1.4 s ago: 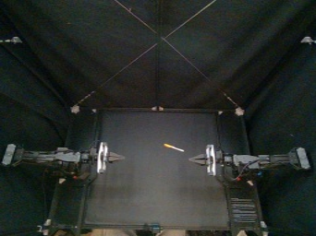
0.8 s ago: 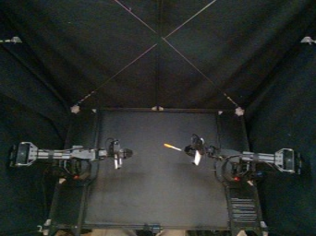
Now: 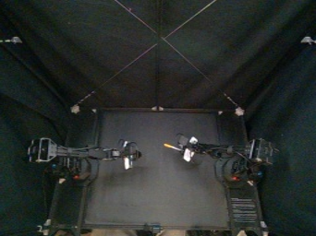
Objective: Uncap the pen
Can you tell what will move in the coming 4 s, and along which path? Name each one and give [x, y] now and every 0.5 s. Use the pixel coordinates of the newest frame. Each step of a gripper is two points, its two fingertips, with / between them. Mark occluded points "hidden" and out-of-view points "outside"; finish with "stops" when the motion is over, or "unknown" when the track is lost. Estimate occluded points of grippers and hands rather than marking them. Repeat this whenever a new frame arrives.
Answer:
orange pen cap: [168, 146] [168, 146] [160, 149] [153, 153] [149, 155] [146, 155] [142, 156] [139, 155] [137, 155]
white pen body: [176, 148] [176, 149] [168, 151] [161, 155] [158, 156] [160, 156] [161, 157] [163, 157] [164, 157]
robot's left gripper: [143, 155]/[143, 156] [143, 154]/[143, 158] [145, 150]/[146, 158] [147, 150]/[147, 161] [148, 151]/[148, 162] [149, 155]/[149, 159] [145, 154]/[145, 158] [138, 154]/[138, 158] [137, 154]/[137, 159]
robot's right gripper: [182, 157]/[186, 149] [184, 157]/[187, 150] [177, 158]/[178, 155] [170, 162]/[170, 158] [167, 163]/[167, 159] [166, 163]/[167, 159] [170, 164]/[170, 160] [173, 163]/[174, 159] [174, 163]/[174, 159]

